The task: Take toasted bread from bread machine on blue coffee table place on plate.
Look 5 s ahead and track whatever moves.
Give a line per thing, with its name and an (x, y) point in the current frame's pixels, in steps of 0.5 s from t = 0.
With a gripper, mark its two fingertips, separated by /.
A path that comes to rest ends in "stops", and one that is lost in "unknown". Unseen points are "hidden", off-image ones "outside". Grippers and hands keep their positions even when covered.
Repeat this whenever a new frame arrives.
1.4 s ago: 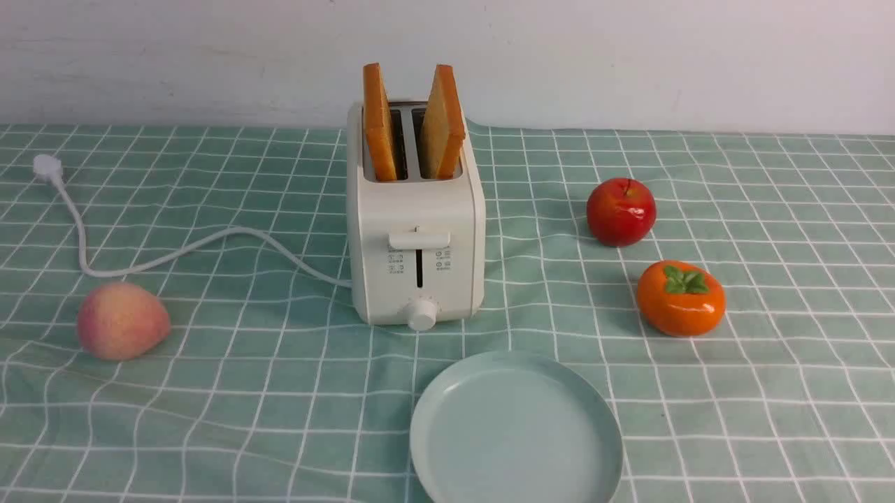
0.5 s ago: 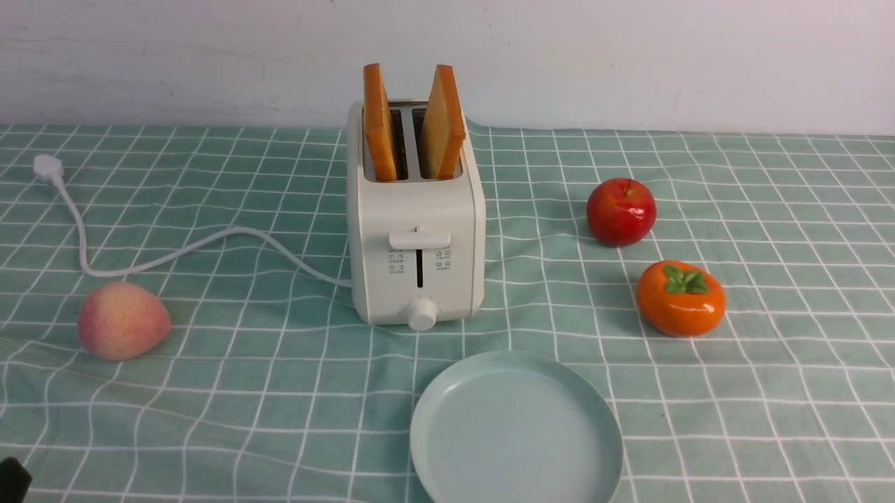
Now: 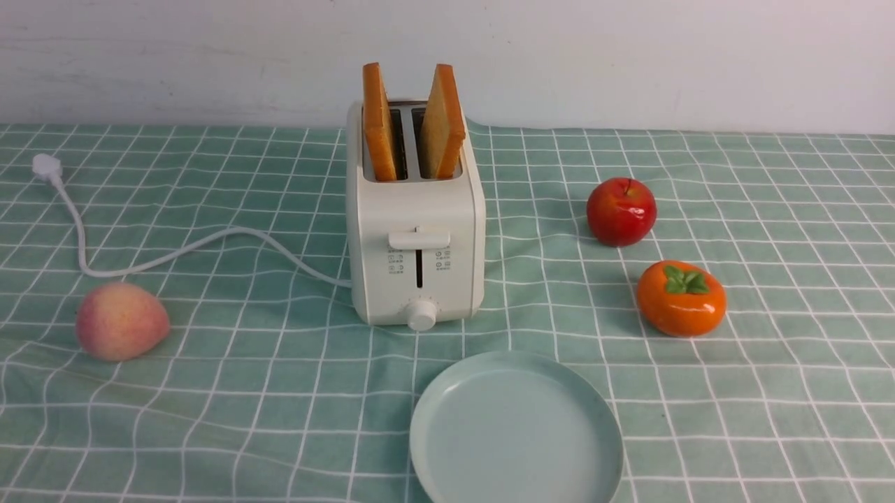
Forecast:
toasted bread slice: (443, 130) (443, 130) (443, 130) (443, 130) (445, 127) (452, 114) (621, 89) (540, 352) (484, 424) (493, 430) (496, 437)
robot's left gripper: outside outside (82, 440)/(120, 432) (217, 412)/(248, 413) (220, 376)/(252, 378) (220, 378)/(253, 380) (220, 376)/(252, 378) (220, 373)/(252, 375) (223, 397)/(255, 400) (189, 340)/(256, 351) (185, 132)/(272, 124)
robot's right gripper: outside outside (799, 177)/(833, 182) (560, 174)/(601, 178) (429, 113)/(474, 125) (454, 109)/(465, 112) (715, 16)/(730, 19) (516, 321)/(526, 327) (513, 412)/(525, 412) (522, 395)/(568, 387) (613, 297)/(673, 289)

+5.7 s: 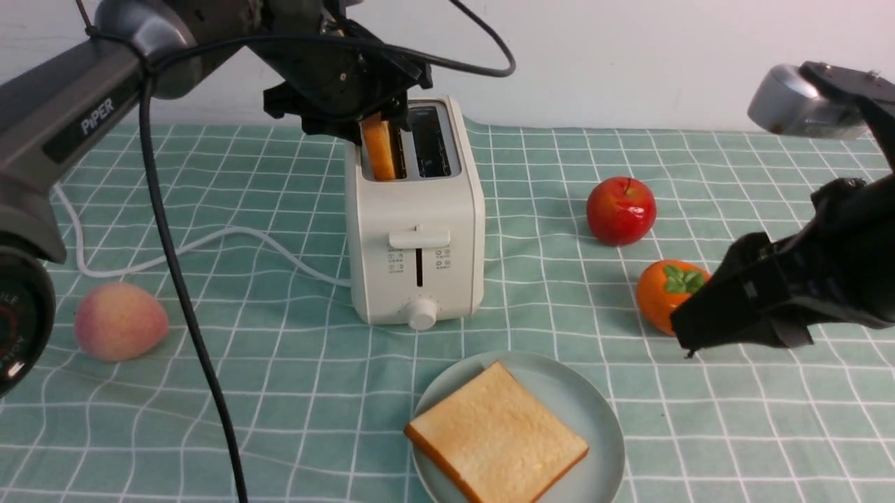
toasted bread slice: (378, 129) (395, 115) (474, 205) (537, 402) (494, 416) stops
robot's left gripper: (364, 129)/(409, 119) (358, 27)/(368, 27) (450, 230)/(459, 230) (505, 364)/(528, 359) (409, 304)/(483, 308) (173, 360)/(206, 359) outside outside outside outside outside
robot's right gripper: (678, 330)/(739, 315) (704, 337)/(768, 321) (728, 333)/(795, 312) (741, 353)/(799, 334) outside outside outside outside stops

